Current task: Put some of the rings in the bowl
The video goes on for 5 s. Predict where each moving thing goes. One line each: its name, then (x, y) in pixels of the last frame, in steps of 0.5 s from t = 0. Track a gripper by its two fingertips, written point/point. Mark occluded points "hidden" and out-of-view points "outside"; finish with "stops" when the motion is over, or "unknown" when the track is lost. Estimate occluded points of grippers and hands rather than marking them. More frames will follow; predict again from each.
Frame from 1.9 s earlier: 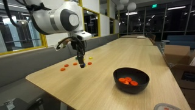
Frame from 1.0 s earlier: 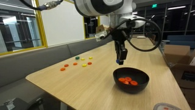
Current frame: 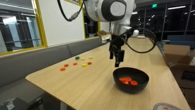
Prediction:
gripper: (117, 67)/(112, 60) (93, 62)/(88, 58) (81, 63)/(75, 61) (76, 67)/(70, 64) (73, 66)/(68, 63) (70, 67)/(65, 65) (68, 69)/(64, 66) (68, 70)/(63, 67) (67, 71)/(62, 68) stops

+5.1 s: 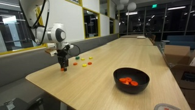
orange ring: (63, 69) (66, 69) (80, 66) (96, 63) (111, 64) (122, 66) (121, 73) (119, 79) stops
gripper: (66, 70)/(62, 69) (67, 70)/(65, 69) (80, 65)/(78, 64) (99, 64)/(97, 62) (116, 66)/(114, 63) (126, 68)/(123, 63) (124, 69)/(120, 61) (105, 62)/(100, 57) (89, 60)/(84, 57) (82, 62)/(77, 59) (77, 63)/(72, 61)

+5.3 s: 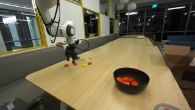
red-orange ring: (66, 65) (66, 65) (66, 65) (66, 65) (66, 65) (66, 65) (66, 65) (70, 65) (78, 63) (85, 61) (98, 60)
gripper: (74, 63)/(69, 61) (72, 64)/(66, 61) (70, 65)/(65, 62) (70, 66)/(65, 64) (70, 67)/(65, 64) (70, 66)/(65, 64) (70, 66)/(65, 64) (70, 66)/(67, 65) (71, 66)/(69, 65) (83, 62)/(81, 61) (101, 60)/(99, 59)

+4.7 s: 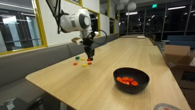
red-orange ring: (89, 60) (107, 60) (120, 63) (123, 67) (122, 73) (121, 77) stops
gripper: (91, 61)/(89, 59) (111, 61)/(108, 59) (126, 65)/(123, 62) (127, 69)/(124, 64) (120, 66)/(115, 59) (99, 58)/(95, 54) (87, 57)/(83, 55) (82, 60)/(77, 58) (79, 62)/(74, 60) (79, 62)/(74, 60) (78, 65)/(73, 62)

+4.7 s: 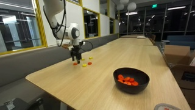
orange ring: (75, 64) (75, 64) (75, 64) (75, 64) (75, 64) (76, 63) (80, 62) (90, 58) (103, 60) (113, 63) (119, 69)
gripper: (79, 63)/(74, 61) (78, 65)/(73, 63) (77, 65)/(71, 63) (78, 64)/(73, 62) (79, 65)/(73, 63) (78, 64)/(76, 64) (82, 62)/(79, 61) (92, 58)/(90, 57) (106, 61)/(104, 59) (116, 64)/(114, 62) (122, 70)/(120, 67)

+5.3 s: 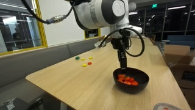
orange ring: (123, 76) (128, 82) stops
gripper: (124, 73)/(122, 68) (119, 65)/(116, 59) (103, 58)/(99, 54) (94, 59)/(89, 57) (90, 62)/(84, 61) (88, 65)/(81, 63) (87, 66)/(81, 63) (87, 67)/(81, 64) (88, 66)/(81, 64) (87, 66)/(83, 65) (87, 66)/(84, 65)

